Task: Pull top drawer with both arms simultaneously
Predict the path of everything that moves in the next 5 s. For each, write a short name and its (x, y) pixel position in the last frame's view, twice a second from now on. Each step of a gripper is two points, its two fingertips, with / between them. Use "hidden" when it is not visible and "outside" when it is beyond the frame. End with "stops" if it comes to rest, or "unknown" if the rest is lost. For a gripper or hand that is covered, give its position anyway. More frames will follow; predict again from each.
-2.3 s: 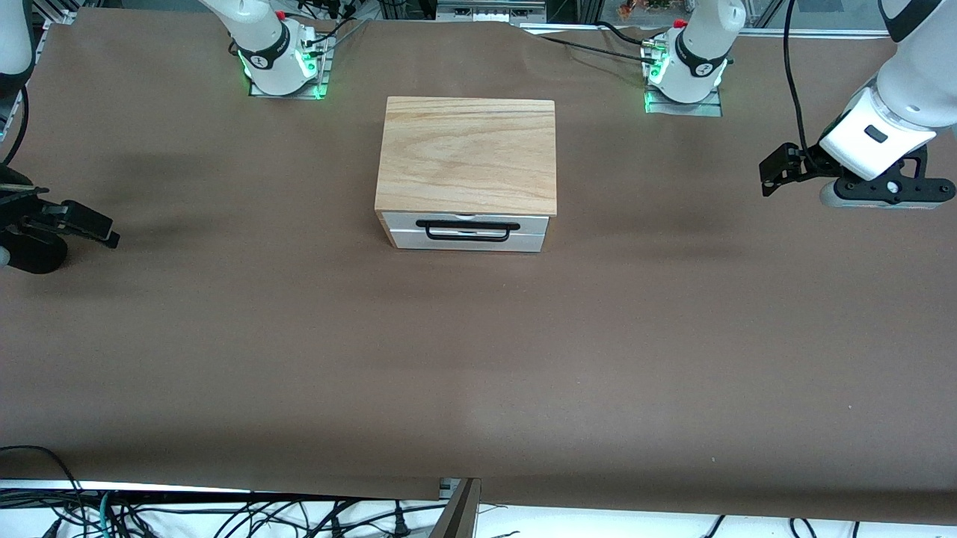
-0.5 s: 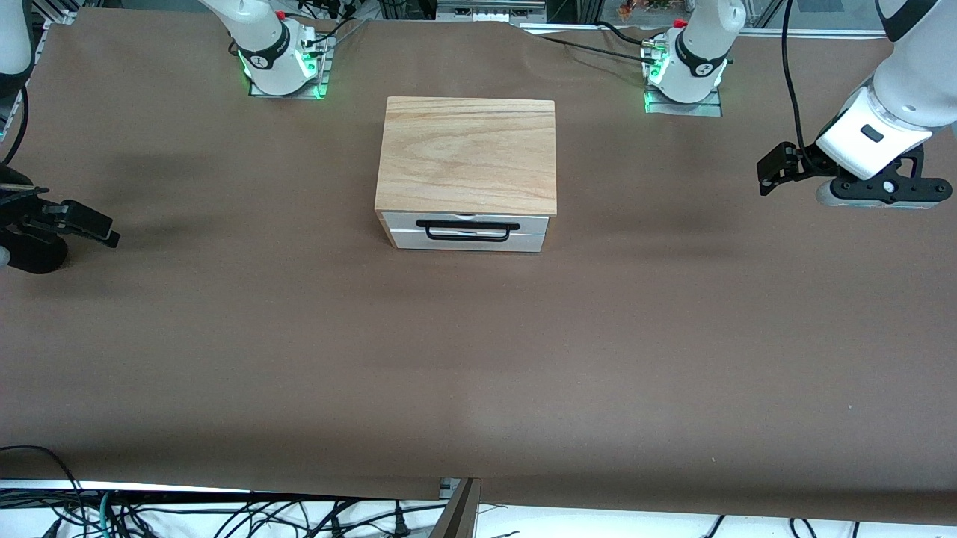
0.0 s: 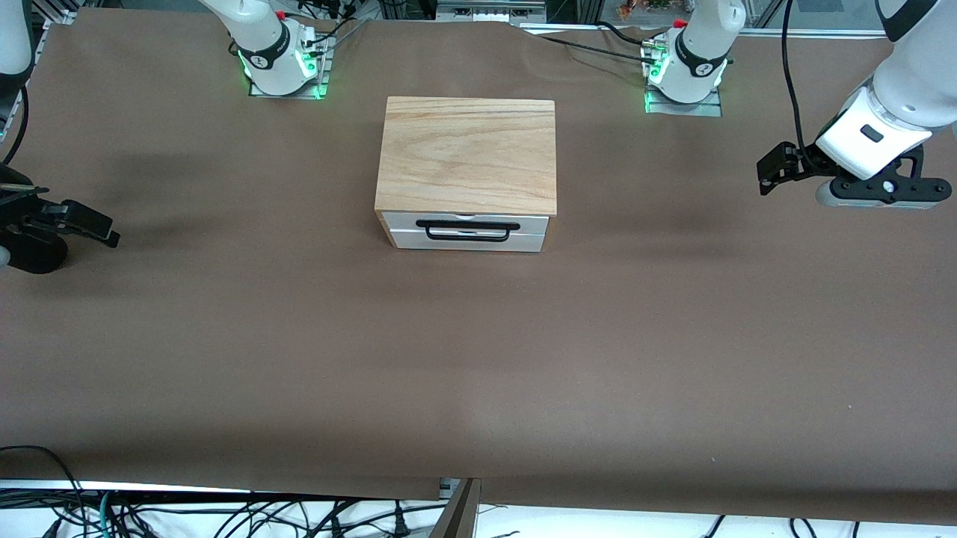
robot's left gripper: (764, 189)/(824, 191) (744, 189)/(803, 193) (662, 201)/(707, 209) (573, 214)/(600, 227) (548, 246)/(559, 265) (506, 246)/(508, 259) (500, 234)/(502, 246) (492, 230)/(493, 239) stops
robot's right gripper: (56, 238)/(113, 242) (93, 245)/(144, 248) (215, 267)/(244, 268) (297, 286)/(305, 283) (370, 286)/(368, 276) (414, 274)/(412, 263) (437, 256)/(438, 244) (444, 251)/(444, 240) (438, 238)/(435, 225) (428, 242)/(423, 226) (428, 246)/(423, 226)

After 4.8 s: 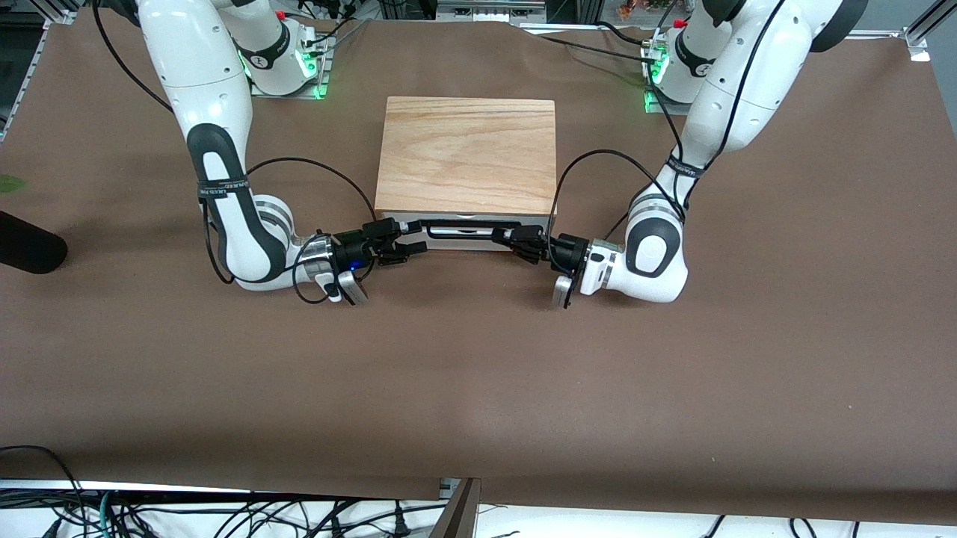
white-fronted wooden drawer with black handle: (465, 178) (465, 178) (465, 178) (465, 178) (465, 178) (465, 182) (465, 199) (464, 222) (464, 235) stops
robot's left gripper: (493, 233)/(493, 236) (493, 233)/(493, 236) (493, 233)/(493, 236) (493, 233)/(493, 236) (493, 232)/(493, 236) (493, 234)/(493, 238) (492, 257)/(492, 260) (490, 282)/(490, 284) (489, 295)/(490, 297) stops
robot's right gripper: (428, 244)/(423, 225) (432, 249)/(427, 229) (439, 245)/(435, 227) (445, 239)/(443, 231) (445, 238)/(445, 234) (445, 240)/(444, 237) (443, 264)/(442, 261) (440, 288)/(439, 286) (439, 302)/(439, 299) (427, 326)/(427, 323) (392, 349)/(392, 339)

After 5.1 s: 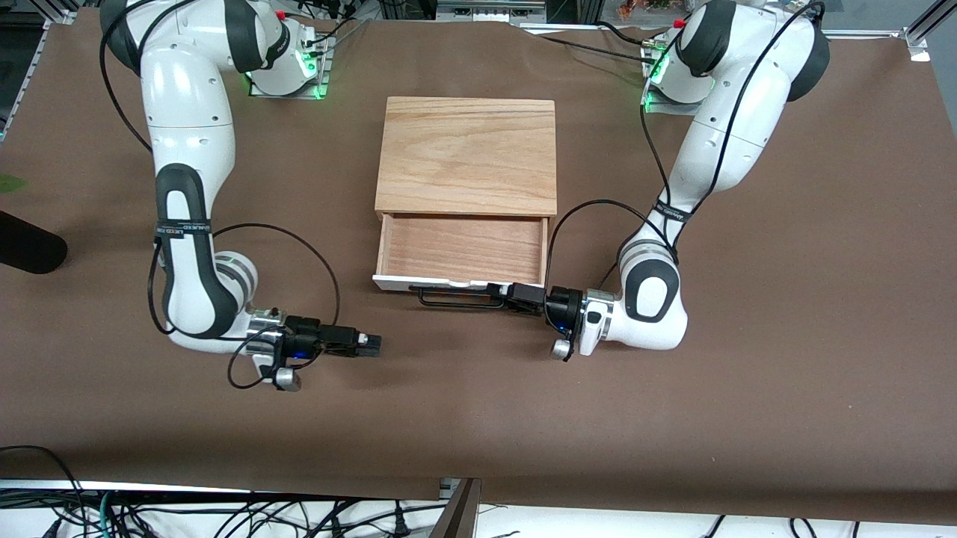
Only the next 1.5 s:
robot's left gripper: (487, 289)/(490, 298) (521, 289)/(532, 301) (580, 281)/(605, 300) (662, 284)/(704, 310)
robot's right gripper: (381, 351)/(382, 342) (328, 344)/(345, 338) (286, 328)/(314, 329) (179, 295)/(227, 291)

